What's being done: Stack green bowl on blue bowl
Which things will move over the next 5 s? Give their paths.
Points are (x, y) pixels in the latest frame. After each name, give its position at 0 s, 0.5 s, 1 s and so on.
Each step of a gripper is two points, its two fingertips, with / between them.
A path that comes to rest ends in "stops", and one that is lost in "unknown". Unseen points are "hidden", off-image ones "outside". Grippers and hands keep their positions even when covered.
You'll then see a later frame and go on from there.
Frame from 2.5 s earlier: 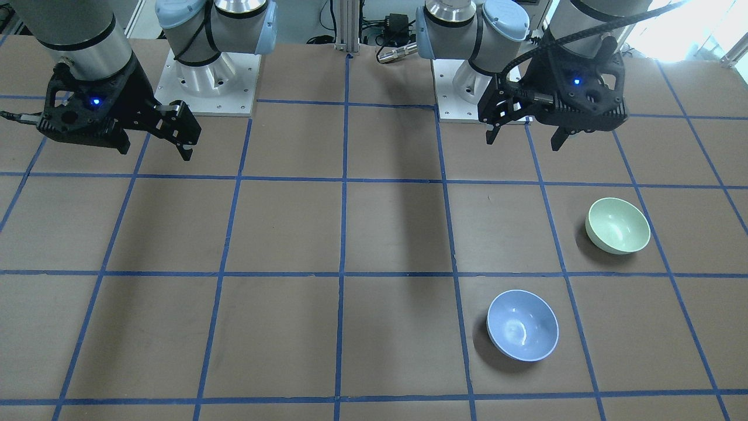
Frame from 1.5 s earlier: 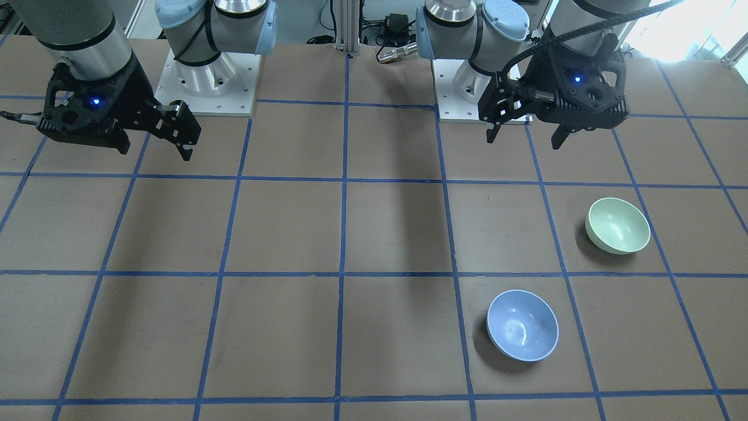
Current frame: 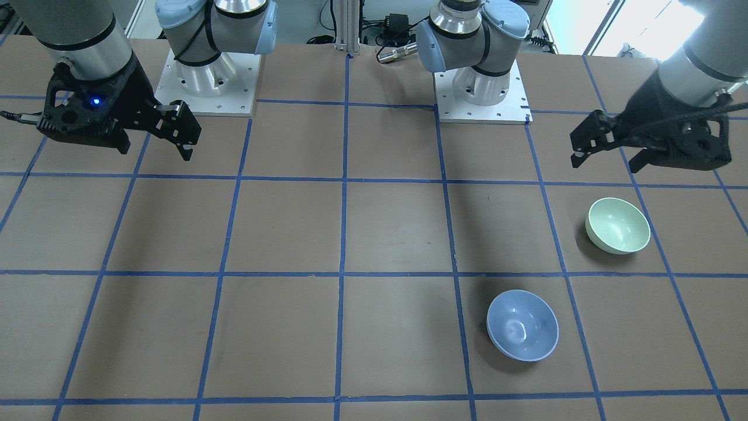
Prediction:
right gripper: (575, 166)/(632, 172) (598, 184)/(649, 189) (621, 201)/(665, 205) (634, 216)/(673, 219) (621, 222)/(660, 225) (613, 226)/(652, 229) (613, 227)/(651, 229) (617, 227)/(646, 229) (622, 227)/(639, 229) (627, 226)/(635, 229) (631, 225)/(638, 227)

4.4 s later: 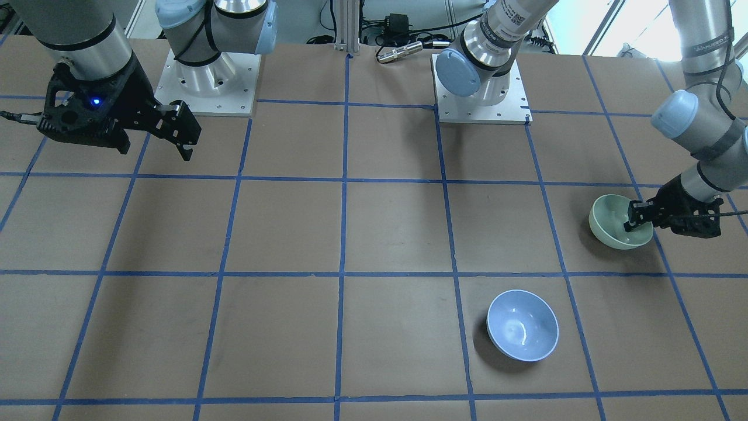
green bowl: (621, 222) (621, 221) (621, 220) (621, 219) (626, 228) (631, 237) (608, 259) (587, 286) (571, 313) (556, 333) (545, 330)
right gripper: (626, 227)/(635, 229) (630, 225)/(637, 228) (633, 224)/(640, 226) (637, 222)/(643, 225) (642, 232)/(648, 234) (648, 241)/(654, 244) (623, 261)/(629, 264) (603, 285)/(609, 288) (586, 310)/(593, 313) (572, 328)/(579, 330) (563, 327)/(574, 328)

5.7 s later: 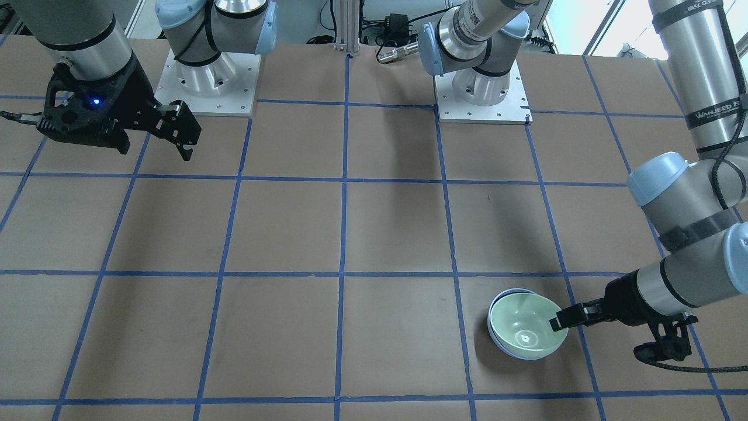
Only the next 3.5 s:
right gripper: (552, 325)/(566, 325) (553, 305)/(596, 302) (535, 253)/(587, 253) (515, 198)/(575, 201) (499, 153)/(564, 159) stops

